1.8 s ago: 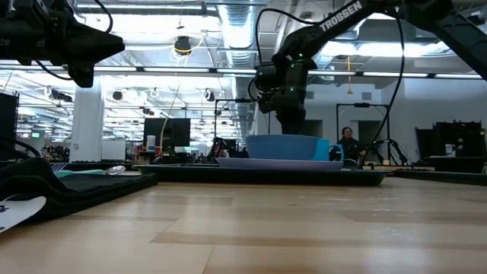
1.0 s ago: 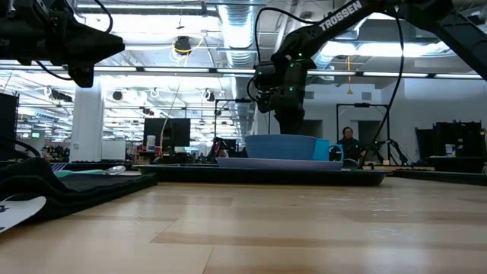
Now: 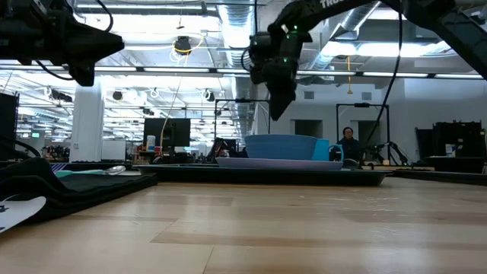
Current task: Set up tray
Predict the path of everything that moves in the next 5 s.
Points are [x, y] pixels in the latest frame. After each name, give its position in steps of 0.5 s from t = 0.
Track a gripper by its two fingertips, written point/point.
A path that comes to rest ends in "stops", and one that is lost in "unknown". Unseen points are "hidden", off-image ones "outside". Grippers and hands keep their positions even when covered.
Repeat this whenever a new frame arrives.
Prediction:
robot's left gripper: [123, 44]/[121, 40] [107, 29]/[103, 26] [122, 44]/[113, 35] [101, 74]/[74, 47] [83, 66]/[56, 32] [58, 110]/[37, 76] outside outside [80, 36]/outside outside [26, 112]/outside
robot's right gripper: [274, 115]/[275, 118] [279, 73]/[281, 79] [290, 18]/[290, 28] outside/[299, 5] [316, 2]/[313, 12] [339, 56]/[336, 63] [352, 55]/[347, 63] [349, 49]/[344, 58] [347, 47]/[343, 57] [339, 61]/[336, 70] [331, 74]/[328, 83]

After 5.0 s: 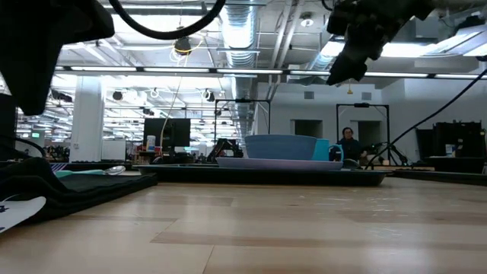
black cloth napkin: [58, 192] [58, 192] [58, 192] [58, 192] [58, 192] [56, 192] [51, 184] [63, 115] [126, 88] [175, 61] [193, 80]
robot's left gripper: [28, 112]/outside outside outside outside outside outside outside [19, 49]/[19, 49] [115, 14]/[115, 14] outside [167, 28]/[167, 28]
robot's right gripper: [332, 73]/[329, 82] [341, 52]/[335, 63] [345, 49]/[338, 60] [346, 48]/[339, 59] [346, 48]/[339, 60] [346, 48]/[339, 60] [346, 48]/[339, 60] [347, 48]/[339, 60] stops

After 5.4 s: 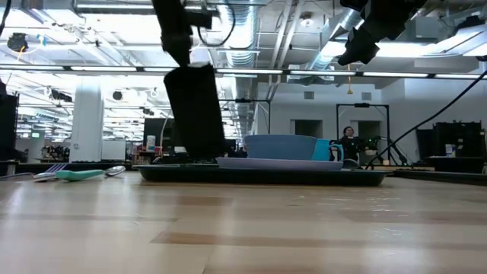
black cloth napkin: [196, 111] [203, 116] [199, 130] [196, 142] [194, 150] [194, 153] [191, 156] [190, 157] [189, 159] [188, 160] [186, 163]
robot's left gripper: [189, 74]/[189, 74] [195, 82]/[195, 82] [196, 109]/[196, 109] [195, 95]/[195, 95] [190, 140]/[190, 140] [197, 145]/[197, 145] [194, 147]/[194, 147] [184, 160]/[184, 160] [187, 159]/[187, 159] [190, 158]/[190, 158] [183, 160]/[183, 159]

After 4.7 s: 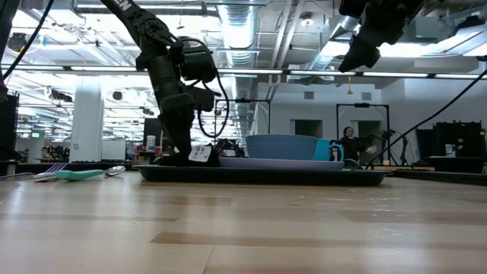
robot's left gripper: [189, 159]/[190, 158] [183, 161]/[183, 159] [160, 142]/[160, 136] [158, 79]/[161, 75] [145, 48]/[148, 41] [59, 67]/[70, 65] [54, 79]/[65, 81] [32, 127]/[45, 128] [34, 136]/[46, 139] [27, 144]/[38, 149] [18, 152]/[28, 159]
robot's right gripper: [347, 60]/[342, 70] [347, 59]/[342, 70] [347, 59]/[342, 70] [345, 58]/[340, 69] [336, 63]/[333, 72] [333, 86]/[333, 90] [332, 85]/[332, 89] [334, 106]/[331, 109] stops

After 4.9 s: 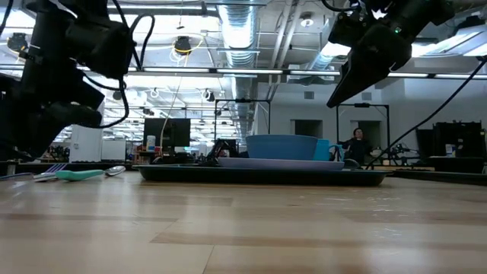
metal fork: [32, 174] [32, 174] [32, 174] [32, 174] [32, 174] [32, 174] [32, 174] [35, 174] [39, 174] [45, 170] [53, 148]
robot's left gripper: [20, 150]/[31, 157] [19, 154]/[28, 162] [42, 166]/[53, 172] [27, 159]/[36, 166] [5, 171]/[14, 179] [12, 175]/[22, 182] [18, 176]/[26, 183] [23, 179]/[27, 182] [33, 180]/[33, 180] [31, 174]/[31, 175] [42, 149]/[42, 149]

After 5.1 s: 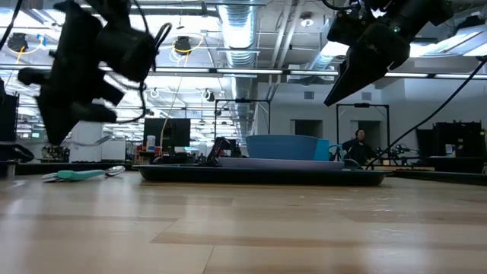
metal fork: [55, 142] [111, 119] [153, 117] [177, 129] [189, 144] [192, 153] [192, 155] [192, 163] stops
robot's left gripper: [50, 142]/[50, 142] [117, 116]/[117, 116] [168, 119]/[169, 119] [178, 131]/[178, 131] [192, 147]/[193, 147] [192, 154]/[192, 154] [192, 154]/[192, 154] [193, 164]/[193, 164] [193, 172]/[193, 172] [191, 172]/[195, 172] [179, 149]/[184, 149]

